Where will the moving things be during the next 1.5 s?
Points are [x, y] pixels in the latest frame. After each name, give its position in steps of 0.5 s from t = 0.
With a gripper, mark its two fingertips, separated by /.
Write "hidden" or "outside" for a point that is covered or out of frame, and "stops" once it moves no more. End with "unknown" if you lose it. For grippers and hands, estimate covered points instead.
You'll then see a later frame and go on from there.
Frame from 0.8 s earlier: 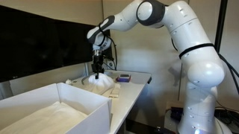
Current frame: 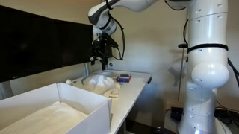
gripper: [104, 70]/[93, 65] [88, 78]/[73, 74] [90, 77]/[75, 74] [94, 63]/[81, 63]

